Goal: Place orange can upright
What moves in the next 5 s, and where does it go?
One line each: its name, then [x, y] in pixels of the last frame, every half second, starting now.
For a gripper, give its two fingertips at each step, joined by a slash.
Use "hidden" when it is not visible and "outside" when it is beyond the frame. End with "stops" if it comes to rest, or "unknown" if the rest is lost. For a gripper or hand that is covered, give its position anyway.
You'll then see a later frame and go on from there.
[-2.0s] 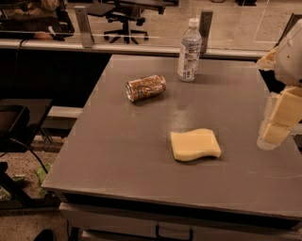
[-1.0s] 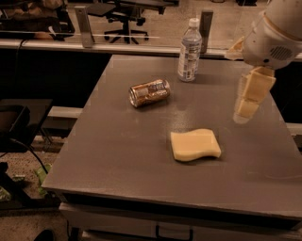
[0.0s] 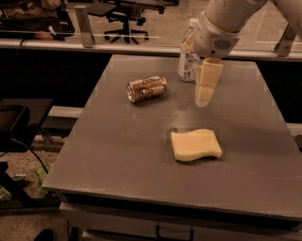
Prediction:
orange can: [147, 89] [147, 89] [147, 89] [147, 89] [147, 89] [147, 89] [147, 89] [146, 89] [145, 85] [141, 74] [140, 69]
robot gripper: [201, 104]/[182, 48] [189, 101]/[167, 48] [178, 99]/[155, 49] [173, 100]/[148, 55] [170, 101]/[144, 60] [167, 103]/[142, 67] [163, 104]/[141, 73] [157, 99]/[146, 79] [156, 92]/[144, 74] [154, 81]/[140, 63] [153, 75]/[136, 57]

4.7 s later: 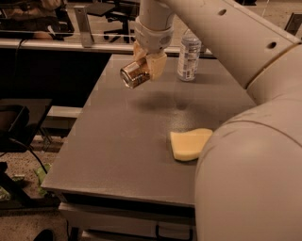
orange can: [140, 71] [139, 68] [139, 66] [138, 64] [137, 63] [136, 64] [133, 64] [131, 63] [132, 63] [129, 66] [126, 71]
robot gripper: [154, 78]/[138, 59] [153, 74]/[134, 56] [152, 70]/[130, 54] [151, 65]/[127, 52] [149, 61]/[124, 53] [147, 56]/[123, 55] [143, 53]/[120, 56] [141, 51]/[118, 56] [141, 50]/[118, 56] [136, 54]/[113, 63] [134, 59]/[111, 70]

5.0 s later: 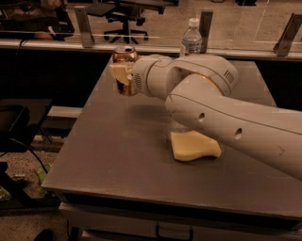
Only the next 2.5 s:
orange can: [126, 71] [123, 75] [120, 80] [118, 84] [120, 87] [121, 89]
robot gripper: [134, 59]/[111, 70] [133, 64]/[109, 75] [132, 69]/[106, 81] [131, 73]/[105, 85] [132, 75]/[106, 88] [133, 77]/[107, 89]

